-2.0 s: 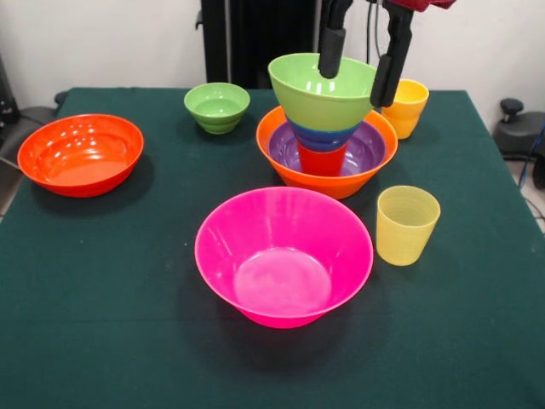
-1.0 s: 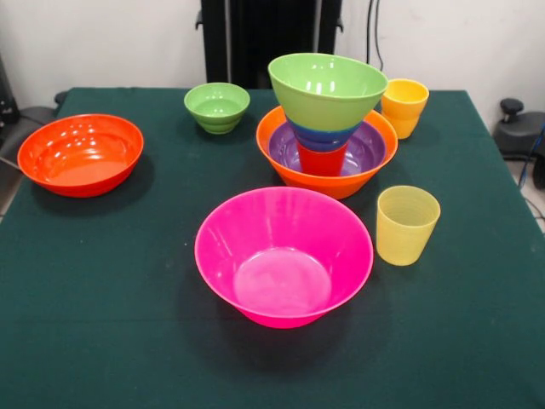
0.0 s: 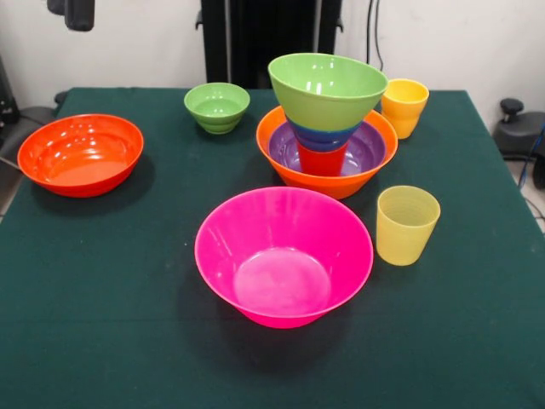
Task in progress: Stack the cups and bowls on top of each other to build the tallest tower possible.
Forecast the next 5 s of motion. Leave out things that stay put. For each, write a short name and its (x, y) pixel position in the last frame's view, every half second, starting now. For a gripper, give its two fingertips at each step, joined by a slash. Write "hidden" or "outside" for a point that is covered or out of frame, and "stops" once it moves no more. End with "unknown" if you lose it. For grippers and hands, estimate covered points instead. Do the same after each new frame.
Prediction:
gripper: (72, 28)/(58, 15) (111, 98)/(90, 80) (142, 172)/(117, 151) (167, 192)/(140, 172) (171, 188)/(143, 168) (184, 192)/(161, 174) (197, 181)/(173, 163) (187, 146)/(163, 129) (164, 156)/(140, 139) (168, 200)/(143, 185) (172, 195)/(147, 180)

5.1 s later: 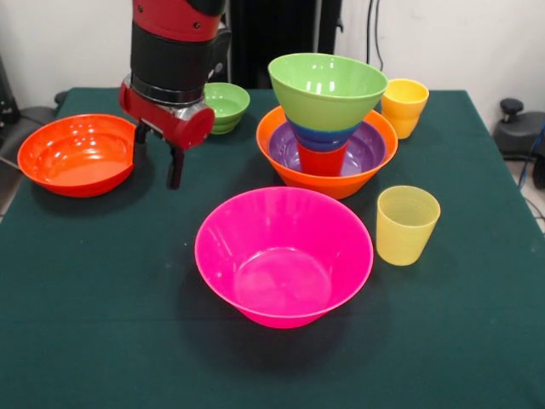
red-orange shallow bowl: (81, 155) (81, 155) (81, 155) (81, 155) (81, 155) (88, 144) (94, 143) (85, 143) (72, 146) (67, 148) (69, 150)
gripper: (170, 190)/(146, 174) (160, 177)/(137, 160) (162, 161)/(141, 145) (150, 145)/(128, 129) (142, 154)/(120, 139) (151, 166)/(130, 152) (155, 168)/(134, 154) (147, 168)/(126, 155) (136, 171)/(114, 158) (126, 179)/(104, 167) (133, 183)/(116, 174)

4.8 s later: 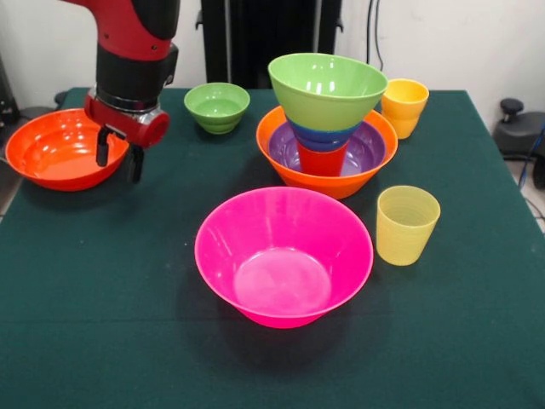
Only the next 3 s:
red-orange shallow bowl: (67, 149) (72, 153) (71, 159) stops
gripper: (133, 184)/(110, 172) (127, 178)/(127, 178) (128, 161)/(128, 161) (116, 116)/(116, 116) (137, 137)/(113, 123) (164, 171)/(140, 159) (185, 171)/(161, 159)

